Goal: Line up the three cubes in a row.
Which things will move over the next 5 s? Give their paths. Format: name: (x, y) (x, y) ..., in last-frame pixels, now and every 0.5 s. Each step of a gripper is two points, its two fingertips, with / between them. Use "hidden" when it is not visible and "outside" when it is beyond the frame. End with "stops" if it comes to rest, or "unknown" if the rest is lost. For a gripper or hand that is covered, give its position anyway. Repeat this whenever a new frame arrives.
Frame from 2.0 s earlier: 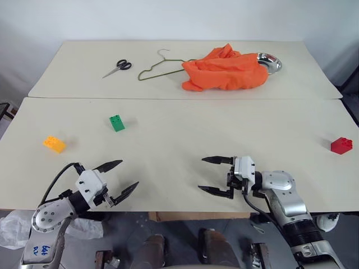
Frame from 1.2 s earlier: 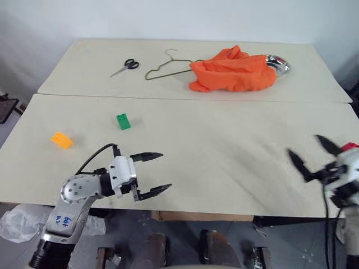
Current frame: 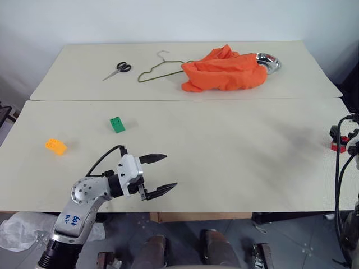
red toy block: (340, 144) (340, 143) (218, 136) (194, 153) (199, 156) (204, 159) (210, 161) stops
left gripper: (167, 156)/(178, 183) (167, 155)/(178, 182) (158, 155)/(169, 180) (142, 163)/(155, 187) (136, 165)/(150, 188) (129, 167)/(144, 189) (96, 167)/(119, 180) (36, 189)/(66, 187) (84, 126)/(114, 121) (108, 113)/(130, 108) (117, 120)/(130, 115)
right gripper: (353, 136)/(333, 132) (344, 138)/(335, 145) (213, 128)/(210, 139) (186, 147)/(188, 159) (192, 144)/(194, 161) (199, 140)/(200, 162) (209, 134)/(211, 163) (228, 134)/(222, 162) (236, 135)/(228, 162) (231, 136)/(223, 163) (230, 136)/(222, 163)

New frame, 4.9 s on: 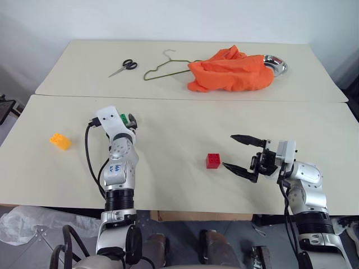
green toy block: (122, 122) (125, 124) (159, 157) (177, 157) (179, 158) (178, 159) (180, 159) stops
yellow toy block: (60, 141) (55, 143) (58, 142) (60, 141) (57, 143) (54, 144) (58, 142) (59, 142) (61, 140) (76, 139) (129, 141)
left gripper: (116, 119)/(130, 114) (118, 122)/(130, 120) (159, 149)/(162, 163) (179, 149)/(181, 163) (158, 145)/(163, 165) (64, 141)/(88, 153) (33, 156)/(60, 153) (30, 159)/(55, 149) (47, 149)/(63, 142) (71, 141)/(81, 139) (127, 137)/(132, 149)
right gripper: (230, 136)/(222, 163) (232, 137)/(223, 163) (248, 143)/(238, 170) (250, 151)/(242, 180) (239, 153)/(234, 184) (209, 147)/(212, 181) (205, 145)/(208, 179) (204, 144)/(206, 178) (205, 145)/(205, 179) (210, 148)/(209, 180) (227, 148)/(222, 179)

